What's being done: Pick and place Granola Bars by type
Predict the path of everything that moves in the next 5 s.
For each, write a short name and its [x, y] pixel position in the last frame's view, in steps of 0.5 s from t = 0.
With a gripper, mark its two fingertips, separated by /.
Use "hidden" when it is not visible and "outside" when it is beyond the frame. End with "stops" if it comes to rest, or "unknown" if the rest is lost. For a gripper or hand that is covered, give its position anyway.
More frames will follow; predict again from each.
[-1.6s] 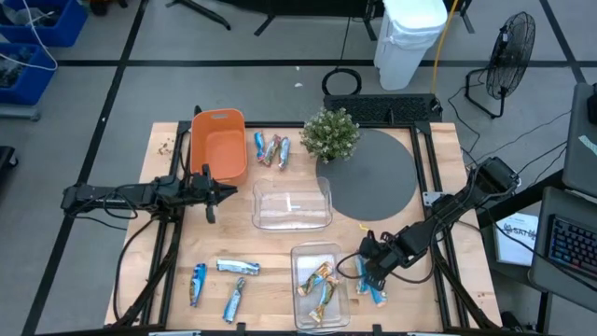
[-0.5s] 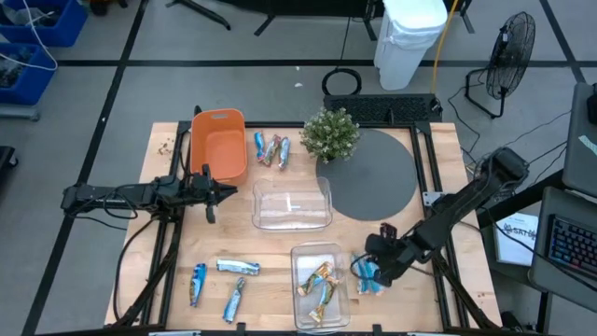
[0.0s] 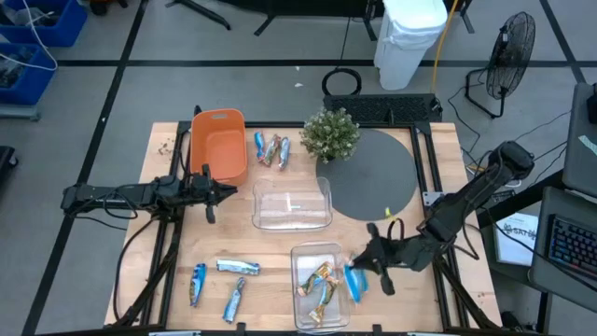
bright blue granola bar: [353, 283] [341, 287] [329, 292] [327, 290] [327, 289] [325, 289] [321, 290] [329, 299] [353, 322] [340, 324] [309, 301]
robot's right gripper: [350, 265]/[350, 265] [334, 289]/[334, 289] [326, 277]/[326, 276] [323, 275]/[323, 275] [323, 275]/[323, 275] [323, 275]/[323, 275] [316, 276]/[316, 276] [316, 277]/[316, 277] [355, 330]/[355, 329] [333, 317]/[333, 317] [300, 282]/[300, 282]

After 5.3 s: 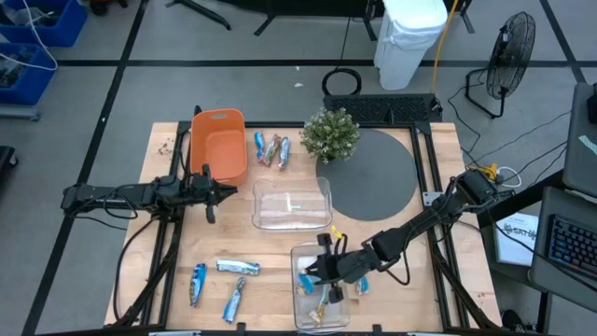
robot's right gripper: [302, 271]/[302, 271] [305, 274]/[305, 273] [304, 274]/[304, 272] [303, 274]/[302, 265] [303, 270]/[301, 258] [315, 279]/[313, 268] [357, 261]/[359, 251] [364, 253]/[369, 246] [359, 262]/[363, 256] [354, 268]/[357, 262] [356, 264]/[357, 262]

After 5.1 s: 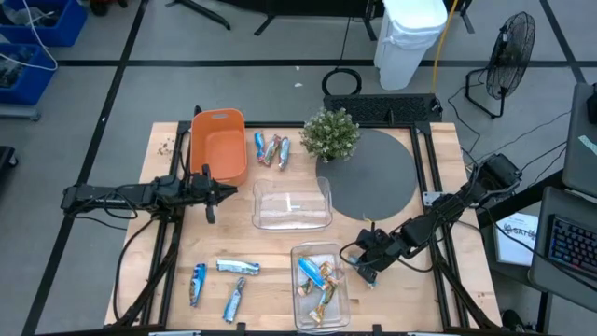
light blue and tan granola bar: [363, 272] [366, 267] [373, 257] [377, 240] [374, 224] [368, 217] [362, 215] [364, 230] [373, 247] [382, 257] [389, 263]
robot's right gripper: [356, 263]/[357, 262] [361, 262]/[361, 261] [372, 255]/[372, 255] [374, 230]/[374, 230] [376, 214]/[376, 213] [370, 205]/[370, 205] [363, 208]/[363, 208] [362, 224]/[362, 224] [370, 240]/[370, 240] [381, 253]/[381, 253] [386, 258]/[386, 258]

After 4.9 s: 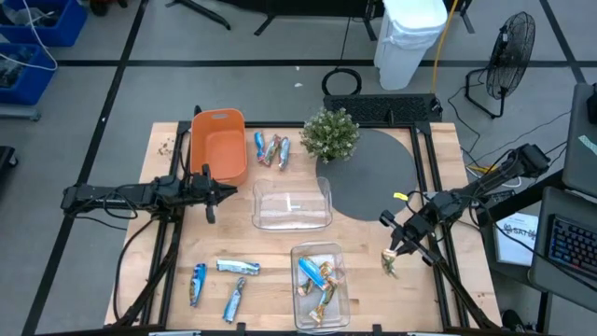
light blue and tan granola bar: [389, 263] [389, 263] [389, 263] [389, 263] [381, 273] [353, 292] [329, 307] [315, 307] [312, 303] [315, 294] [317, 291]
robot's right gripper: [386, 258]/[386, 258] [386, 258]/[386, 258] [386, 258]/[386, 258] [386, 258]/[386, 258] [383, 264]/[383, 264] [351, 289]/[351, 289] [326, 304]/[326, 304] [308, 300]/[308, 300] [309, 299]/[309, 299] [307, 285]/[307, 285] [313, 282]/[313, 282]

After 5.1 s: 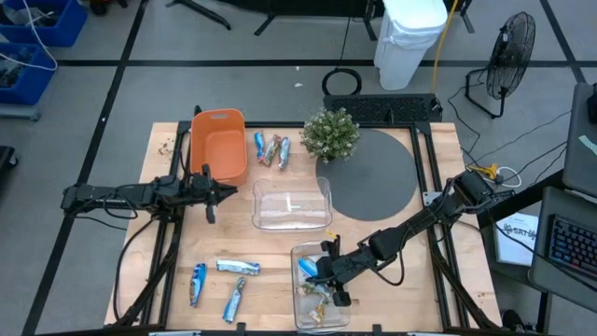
robot's right gripper: [313, 282]/[313, 282] [313, 284]/[313, 281] [316, 290]/[313, 281] [344, 258]/[342, 251] [360, 214]/[359, 208] [364, 203]/[364, 198] [370, 195]/[370, 190] [371, 198]/[371, 193] stops

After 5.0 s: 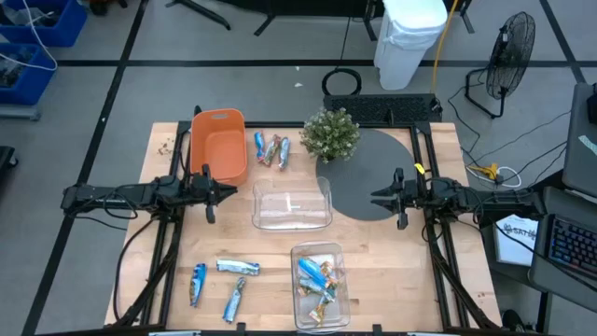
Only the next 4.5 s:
robot's left gripper: [238, 189]/[238, 191] [238, 189]/[238, 191] [238, 189]/[238, 191] [238, 189]/[238, 191] [237, 187]/[238, 189] [237, 186]/[237, 188] [237, 189]/[237, 191] [238, 204]/[238, 206] [236, 223]/[236, 223] [237, 262]/[237, 262]

